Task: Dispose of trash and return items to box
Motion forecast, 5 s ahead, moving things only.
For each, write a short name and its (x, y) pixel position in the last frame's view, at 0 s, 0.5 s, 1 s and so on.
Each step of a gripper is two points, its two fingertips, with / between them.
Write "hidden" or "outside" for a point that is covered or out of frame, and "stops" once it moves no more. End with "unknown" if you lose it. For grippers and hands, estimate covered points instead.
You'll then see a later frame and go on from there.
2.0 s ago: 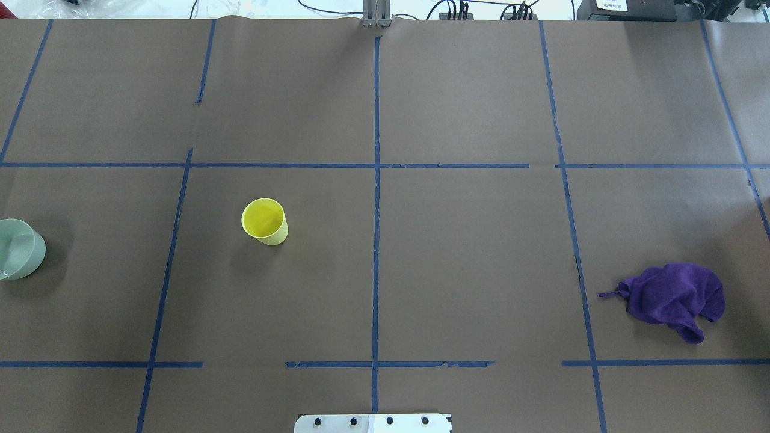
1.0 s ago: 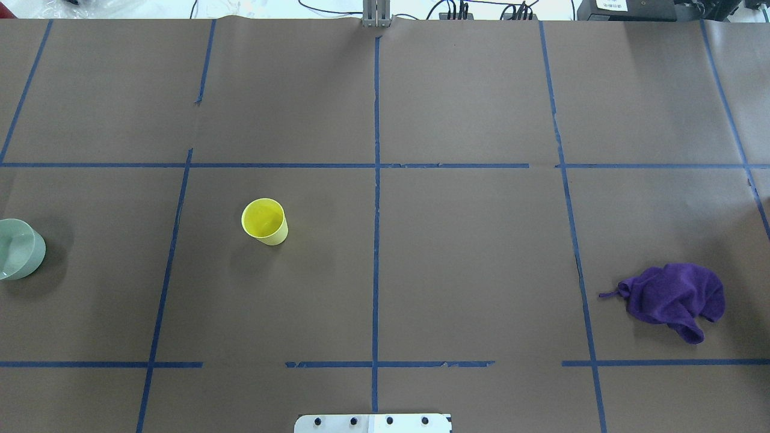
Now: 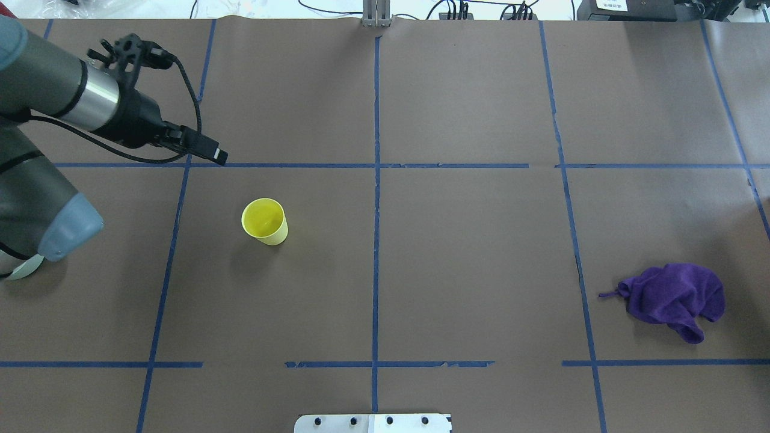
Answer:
yellow cup: (265, 223) (265, 223) (265, 223) (265, 223) (265, 223) (264, 223) (254, 199) (199, 157) (71, 136) hidden hidden
robot's left gripper: (184, 148)/(220, 158) (224, 204)/(259, 214) (229, 217)/(263, 228) (230, 211)/(262, 225) (234, 205)/(265, 219) (245, 212)/(260, 219) (250, 206)/(251, 207) (190, 149)/(192, 149) (61, 136)/(63, 137) outside outside

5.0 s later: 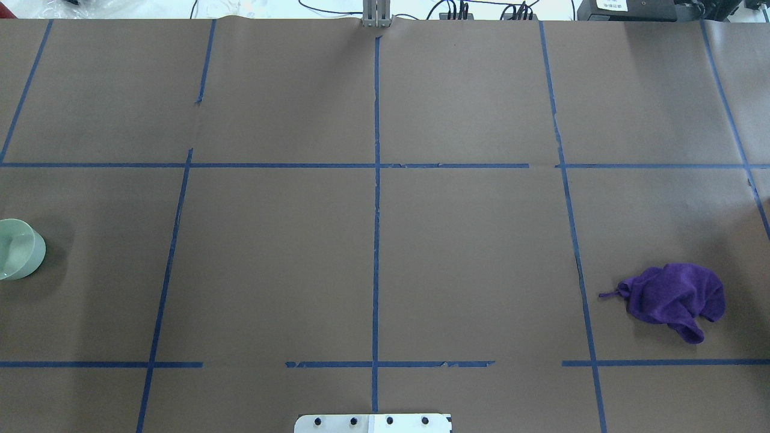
purple cloth: (671, 298) (671, 298) (671, 298) (671, 298) (671, 298) (671, 298) (671, 299) (670, 298) (693, 261) (736, 213) hidden
robot's right gripper: outside outside outside outside (751, 183)/outside (662, 231)/(701, 235) (652, 278)/(693, 278) (652, 284)/(673, 284) (706, 248)/(707, 248) outside outside

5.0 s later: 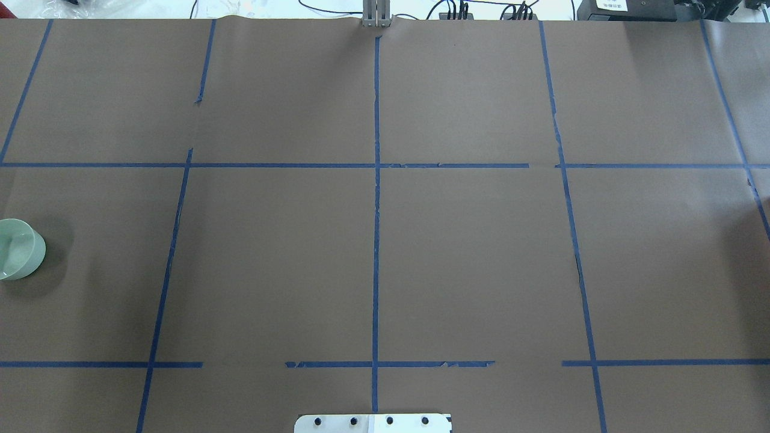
pale green bowl: (16, 249) (16, 249) (16, 249) (16, 249) (16, 249) (14, 248) (14, 239) (16, 225) hidden hidden hidden
robot's left gripper: outside outside outside/(1, 216) (0, 233)/(45, 237) (18, 247)/(56, 251) (31, 250)/(50, 252) (40, 250)/(41, 250) (36, 224)/(37, 224) outside outside outside
robot's right gripper: outside outside outside outside outside outside (737, 146)/outside (727, 148)/(769, 157) (720, 153)/(762, 161) (716, 157)/(758, 164) (717, 159)/(759, 167)

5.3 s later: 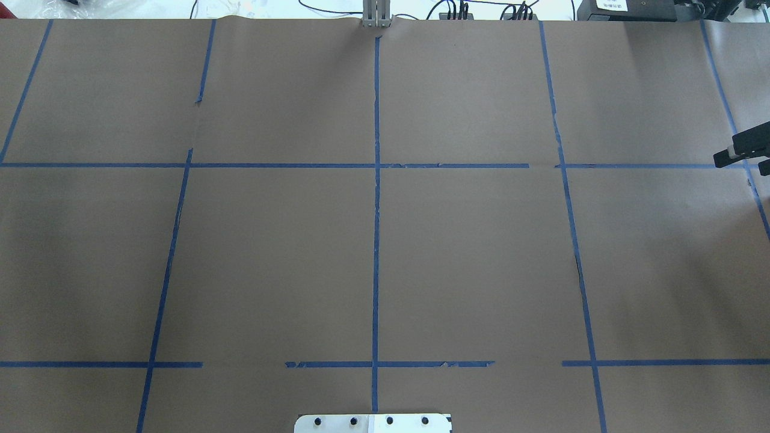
robot's right gripper: (718, 160)/(760, 167) (718, 161)/(759, 168) (718, 160)/(760, 167) (743, 152)/outside (766, 165)/outside outside outside outside outside outside outside

